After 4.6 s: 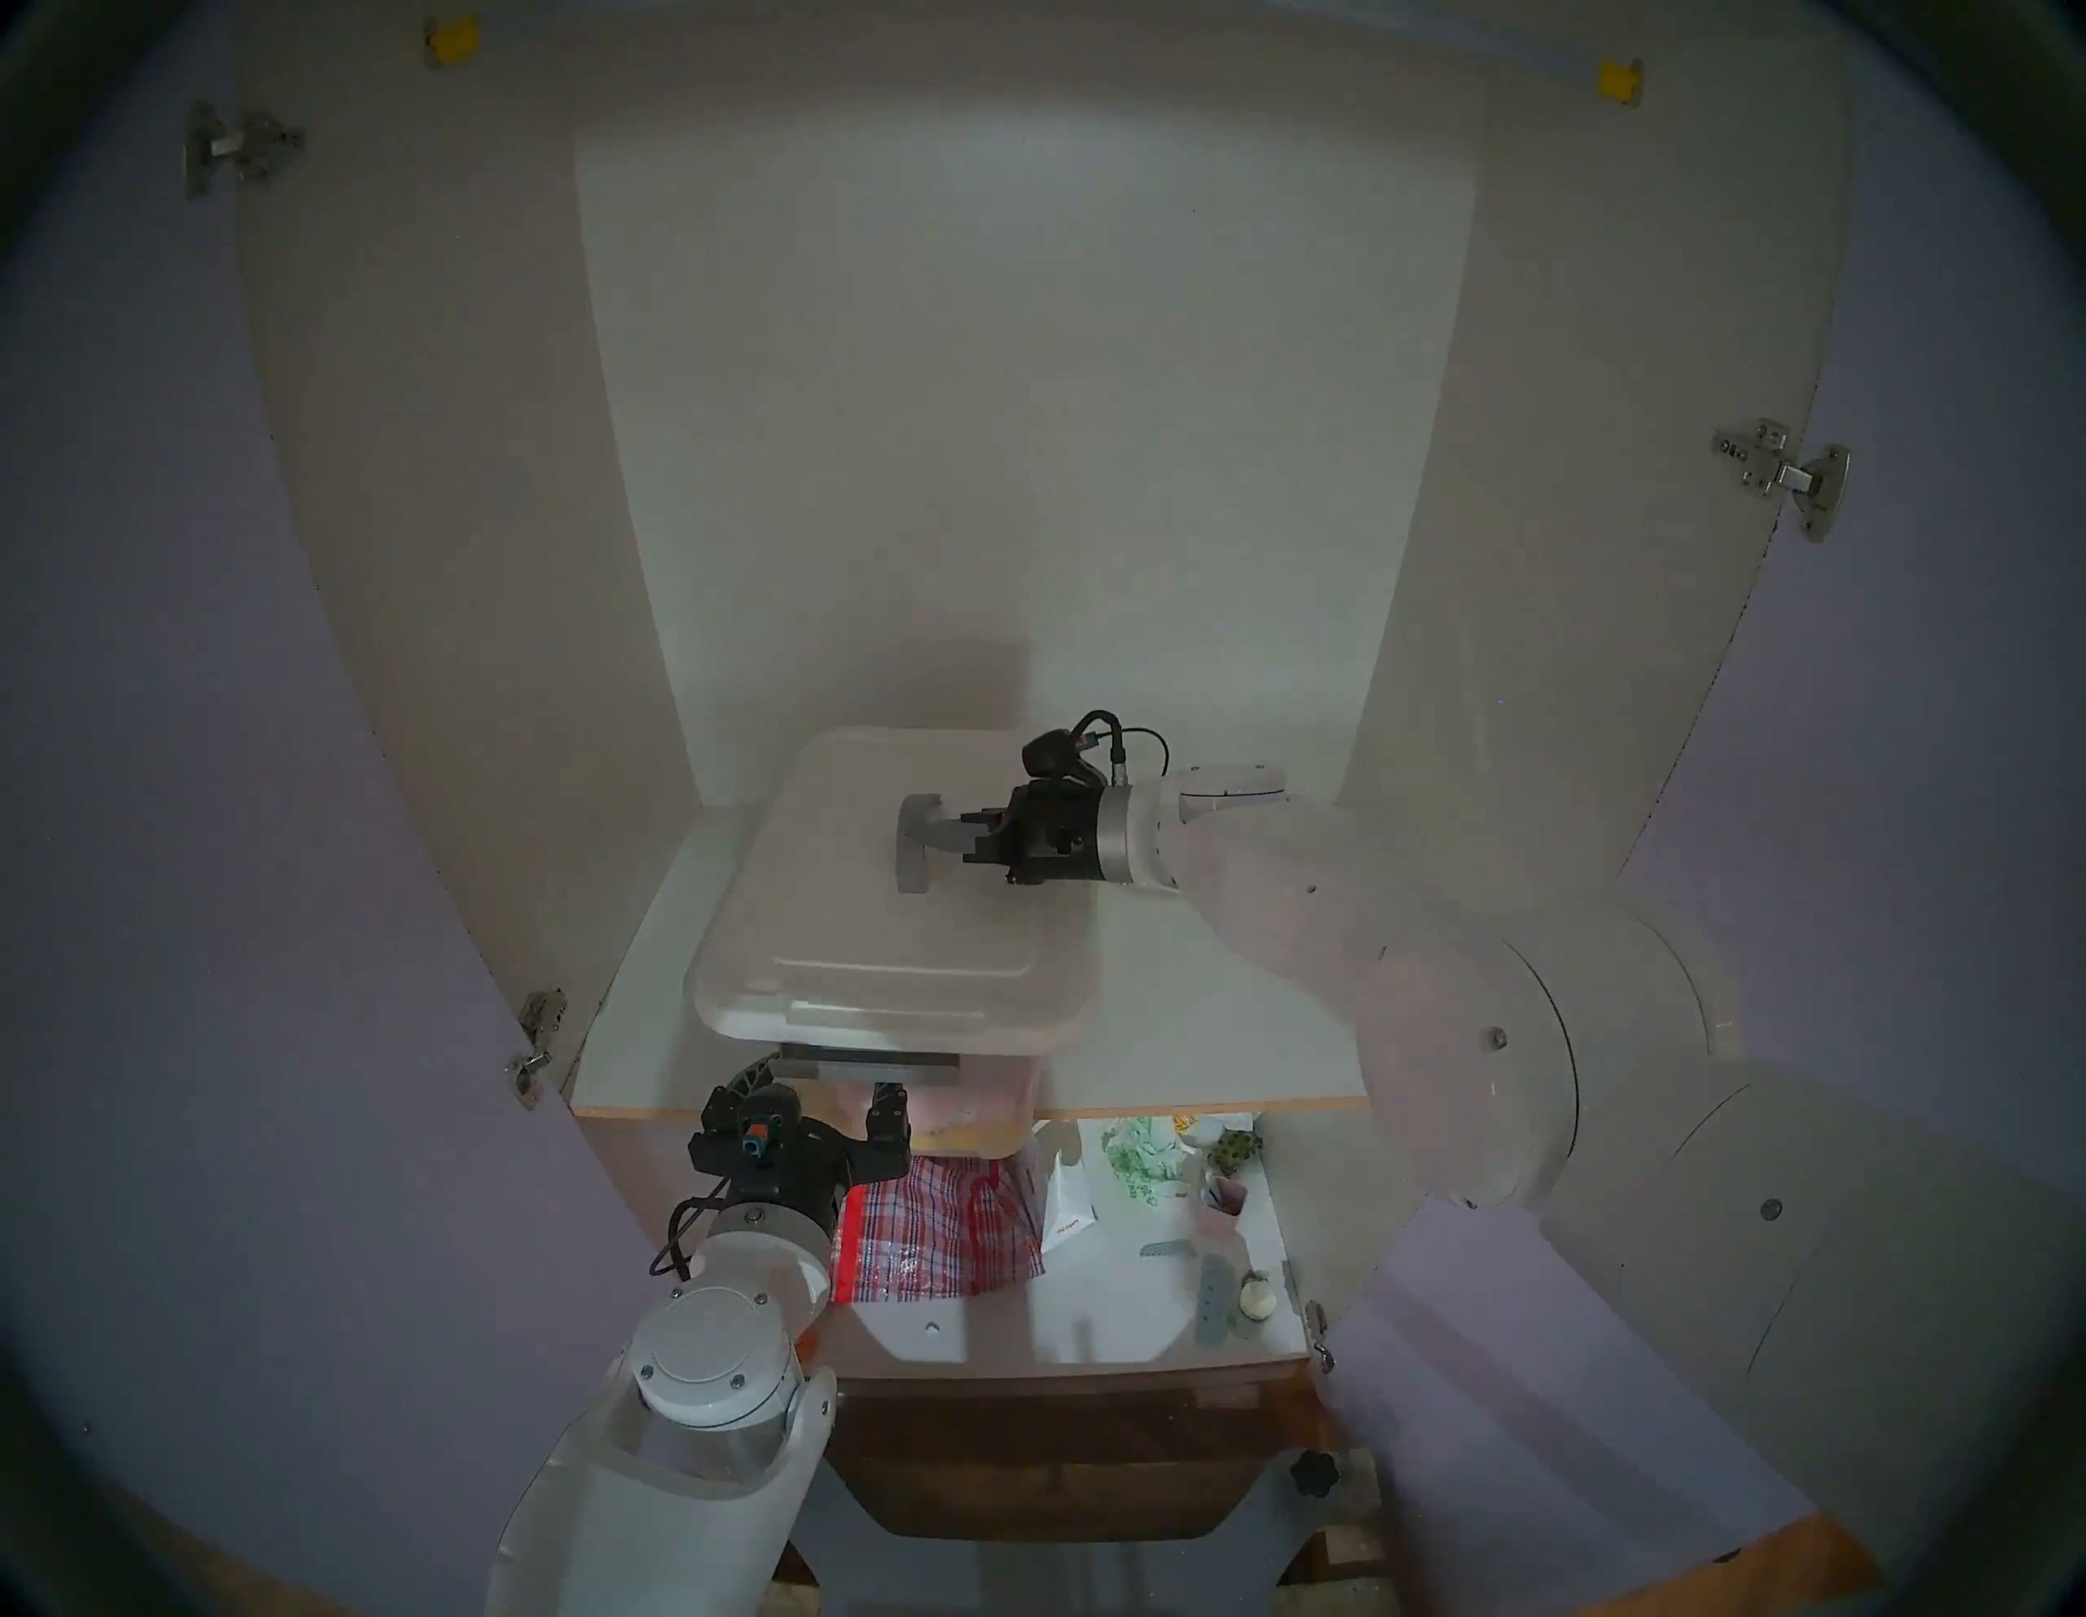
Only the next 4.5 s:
robot's right gripper: (911, 837)/(909, 838) (903, 841)/(902, 842) (887, 830)/(885, 831) (899, 844)/(898, 845) (907, 840)/(905, 841) (885, 853)/(883, 854) (946, 821)/(900, 848) (1084, 700)/(1040, 716) (1123, 671)/(1087, 696) (1109, 701)/(1081, 728)

